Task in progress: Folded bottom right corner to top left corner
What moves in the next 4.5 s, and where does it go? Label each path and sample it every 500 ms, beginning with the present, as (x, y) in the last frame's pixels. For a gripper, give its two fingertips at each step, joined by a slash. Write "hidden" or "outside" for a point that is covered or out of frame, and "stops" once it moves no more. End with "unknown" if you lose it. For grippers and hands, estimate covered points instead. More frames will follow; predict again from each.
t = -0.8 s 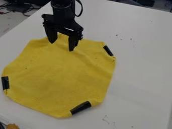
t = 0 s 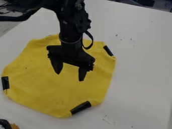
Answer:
yellow cloth: (59, 74) (59, 74) (59, 74) (59, 74) (58, 74) (57, 77) (60, 74) (62, 72) (62, 70) (62, 68)
black robot gripper: (58, 74)/(81, 81) (67, 99)/(91, 104) (70, 110)/(94, 114) (69, 112)/(92, 115) (75, 113)/(83, 113) (78, 107)/(81, 107) (76, 82)/(79, 82) (72, 58)/(75, 58) (60, 57)/(63, 57) (60, 57)/(64, 56)

